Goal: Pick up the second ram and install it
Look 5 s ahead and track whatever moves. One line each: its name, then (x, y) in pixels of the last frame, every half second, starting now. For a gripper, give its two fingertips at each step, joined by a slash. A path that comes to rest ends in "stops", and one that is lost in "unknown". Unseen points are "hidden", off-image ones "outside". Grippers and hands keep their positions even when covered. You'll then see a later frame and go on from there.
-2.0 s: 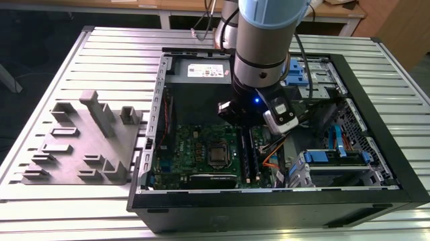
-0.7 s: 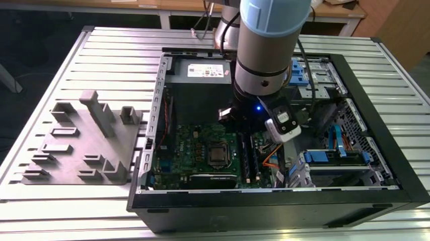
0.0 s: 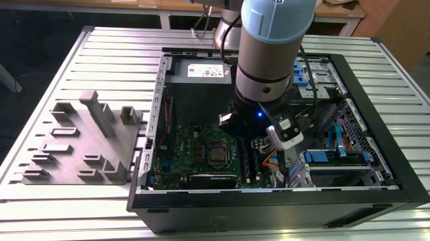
gripper: (249, 147)/(249, 147) (249, 150)/(249, 150) (250, 154)/(250, 154) (250, 158)/(250, 158) (251, 161)/(251, 161) (251, 163)/(251, 163) (251, 164)/(251, 164) stops

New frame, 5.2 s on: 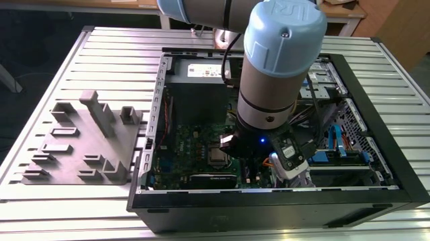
gripper: (250, 167)/(250, 167) (250, 167)/(250, 167) (250, 167)/(250, 167) (250, 167)/(250, 167) (250, 167)/(250, 167) (250, 167)/(250, 167) (250, 166)/(250, 166) (251, 164)/(251, 164) (252, 163)/(252, 163) (251, 160)/(251, 160) (250, 155)/(250, 155)

